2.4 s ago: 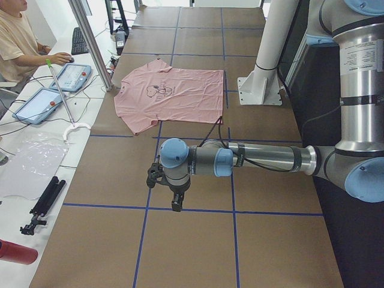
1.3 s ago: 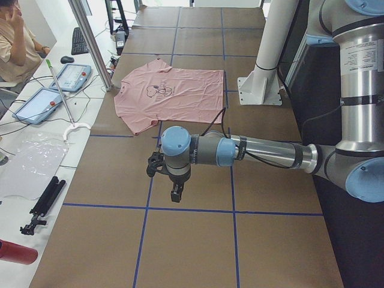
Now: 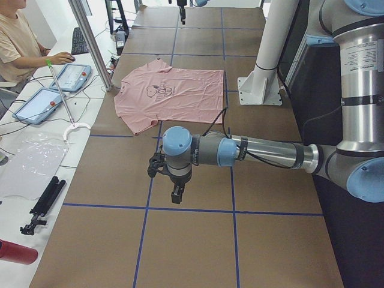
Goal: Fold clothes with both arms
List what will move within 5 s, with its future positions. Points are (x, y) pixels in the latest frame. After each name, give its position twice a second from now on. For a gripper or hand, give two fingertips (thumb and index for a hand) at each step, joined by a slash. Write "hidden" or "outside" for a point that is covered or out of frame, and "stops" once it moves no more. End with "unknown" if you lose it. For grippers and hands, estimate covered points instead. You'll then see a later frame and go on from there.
hand on the left: (68, 56)/(74, 58) (68, 56)/(74, 58) (67, 56)/(74, 58) (67, 56)/(74, 58) (67, 57)/(74, 58) (67, 57)/(73, 59) (67, 57)/(73, 59) (66, 56)/(70, 57) (64, 56)/(69, 56) (64, 56)/(68, 56) (57, 51)/(61, 51)
robot's left gripper: (179, 201)/(185, 180) (181, 202)/(187, 182) (176, 197)/(183, 177) (173, 193)/(181, 174) (172, 191)/(180, 171) (172, 191)/(180, 171) (172, 189)/(180, 169) (174, 186)/(182, 166) (173, 184)/(181, 165) (172, 182)/(180, 162) (173, 168)/(182, 149)
robot's right gripper: (181, 28)/(180, 25) (174, 38)/(175, 34) (164, 46)/(168, 42) (157, 54)/(162, 49) (156, 60)/(160, 56) (157, 61)/(159, 59) (156, 61)/(156, 61) (154, 70)/(154, 69) (150, 71)/(150, 71) (149, 72)/(149, 71) (147, 70)/(151, 66)

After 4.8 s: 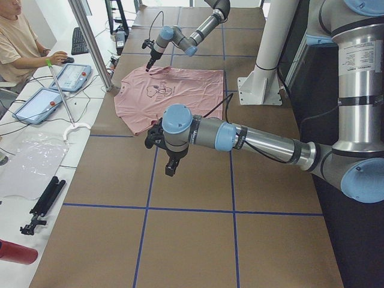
hand on the left: (64, 56)/(68, 56) (45, 41)/(48, 40) (27, 26)/(29, 24) (18, 21)/(20, 18) (21, 29)/(24, 26) (25, 42)/(28, 40) (28, 77)/(31, 79) (21, 89)/(20, 92) stops
robot's left gripper: (173, 173)/(181, 154) (171, 161)/(179, 141) (151, 148)/(158, 131) (132, 143)/(138, 130) (134, 139)/(139, 126) (134, 138)/(138, 130) (133, 137)/(136, 130) (136, 136)/(138, 131) (136, 126)/(136, 126) (147, 108)/(147, 108) (147, 104)/(147, 104)
robot's right gripper: (147, 72)/(150, 68) (151, 62)/(155, 57) (159, 46)/(162, 44) (168, 39)/(172, 37) (169, 37)/(172, 36) (170, 30)/(174, 29) stops

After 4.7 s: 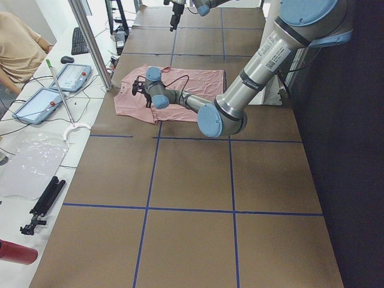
hand on the left: (20, 90)/(19, 94) (20, 90)/(19, 94) (20, 90)/(19, 94) (21, 88)/(20, 92) (23, 86)/(22, 90) (26, 83)/(24, 87) (24, 84)/(23, 89) (23, 86)/(21, 91) (21, 87)/(20, 92) (31, 69)/(32, 72) (41, 51)/(44, 52)
robot's left gripper: (149, 106)/(149, 106) (145, 103)/(145, 103) (140, 103)/(140, 103) (137, 102)/(137, 99) (142, 98)/(144, 90) (160, 98)/(161, 88) (166, 100)/(168, 90) stops
robot's right gripper: (171, 32)/(174, 31) (171, 32)/(174, 31) (170, 32)/(173, 31) (171, 34)/(173, 32) (175, 41)/(179, 40) (196, 58)/(202, 57) (217, 67)/(223, 63) (221, 68)/(226, 64) (221, 71)/(227, 66) (221, 72)/(226, 67) (220, 74)/(225, 69)

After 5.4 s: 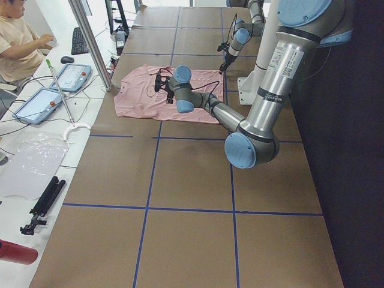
hand on the left: (49, 37)/(53, 37) (59, 38)/(63, 39) (56, 43)/(60, 44) (52, 49)/(55, 49) outside outside outside outside outside (46, 56)/(49, 55) (47, 54)/(50, 53)
hand on the right: (49, 47)/(52, 48) outside outside (53, 44)/(56, 43) (56, 40)/(59, 39) (59, 34)/(64, 32) (62, 30)/(66, 28) (59, 34)/(63, 33) (56, 38)/(60, 37) (54, 42)/(57, 42) (52, 44)/(55, 44)
robot's left gripper: (167, 101)/(169, 92) (168, 101)/(169, 92) (171, 98)/(172, 88) (192, 107)/(190, 97) (211, 115)/(206, 106) (218, 120)/(213, 113) (223, 123)/(218, 116) (223, 124)/(220, 119) (222, 120)/(222, 120) (232, 108)/(232, 107) (231, 97)/(230, 97)
robot's right gripper: (220, 74)/(224, 70) (222, 73)/(223, 72) (224, 71)/(224, 71) (224, 70)/(224, 69) (223, 69)/(223, 69) (222, 69)/(223, 69) (222, 69)/(223, 69) (222, 69)/(223, 69) (222, 69)/(223, 69) (223, 64)/(223, 64) (223, 59)/(223, 59)

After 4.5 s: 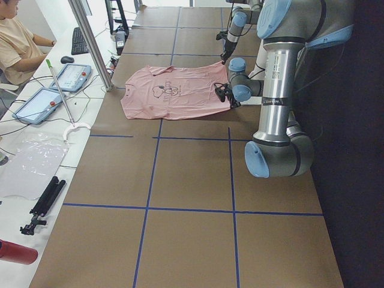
pink t-shirt: (176, 92) (173, 93) (169, 94) (163, 94) (160, 95) stops
hand on the left: (46, 56)/(49, 55) (47, 54)/(50, 53) (46, 52)/(50, 52) (41, 54)/(46, 56) (27, 78)/(27, 82) (19, 91)/(17, 96) stops
hand on the right: (53, 43)/(57, 42) (52, 44)/(55, 44) (51, 45)/(54, 45) (51, 45)/(55, 44) (48, 49)/(51, 51) stops
robot's left gripper: (233, 106)/(233, 106) (228, 97)/(228, 97) (191, 98)/(191, 98) (166, 101)/(166, 101) (150, 108)/(150, 108) (137, 115)/(137, 114) (135, 113)/(135, 113) (134, 115)/(134, 115) (134, 116)/(134, 116) (134, 116)/(134, 114) (136, 108)/(136, 104)
robot's right gripper: (224, 64)/(224, 64) (222, 58)/(222, 58) (199, 57)/(199, 57) (176, 53)/(176, 53) (157, 62)/(157, 62) (150, 66)/(150, 66) (148, 65)/(148, 65) (147, 64)/(148, 64) (148, 66)/(148, 66) (148, 67)/(149, 67) (145, 64)/(148, 62)

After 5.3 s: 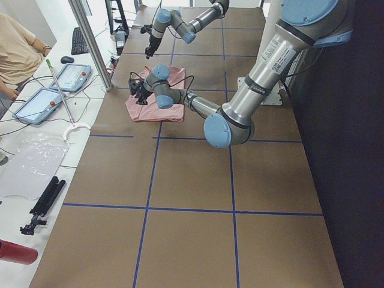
pink t-shirt: (157, 95) (157, 95) (157, 95) (157, 95) (157, 95) (157, 95) (157, 95) (160, 94) (177, 90) (195, 85) (211, 80)
robot's left gripper: (137, 105)/(136, 99) (139, 105)/(138, 99) (140, 104)/(139, 98) (140, 103)/(139, 97) (140, 102)/(139, 97) (140, 101)/(139, 96) (140, 100)/(139, 95) (140, 99)/(139, 94) (141, 97)/(140, 92) (142, 95)/(141, 89) (151, 90)/(150, 84)
robot's right gripper: (147, 60)/(150, 58) (167, 60)/(170, 57) (177, 66)/(182, 63) (182, 69)/(187, 66) (184, 71)/(189, 68) (183, 70)/(187, 68) (184, 69)/(185, 69) (183, 69)/(183, 69) (192, 64)/(192, 64) (223, 58)/(223, 58) (247, 59)/(248, 58)

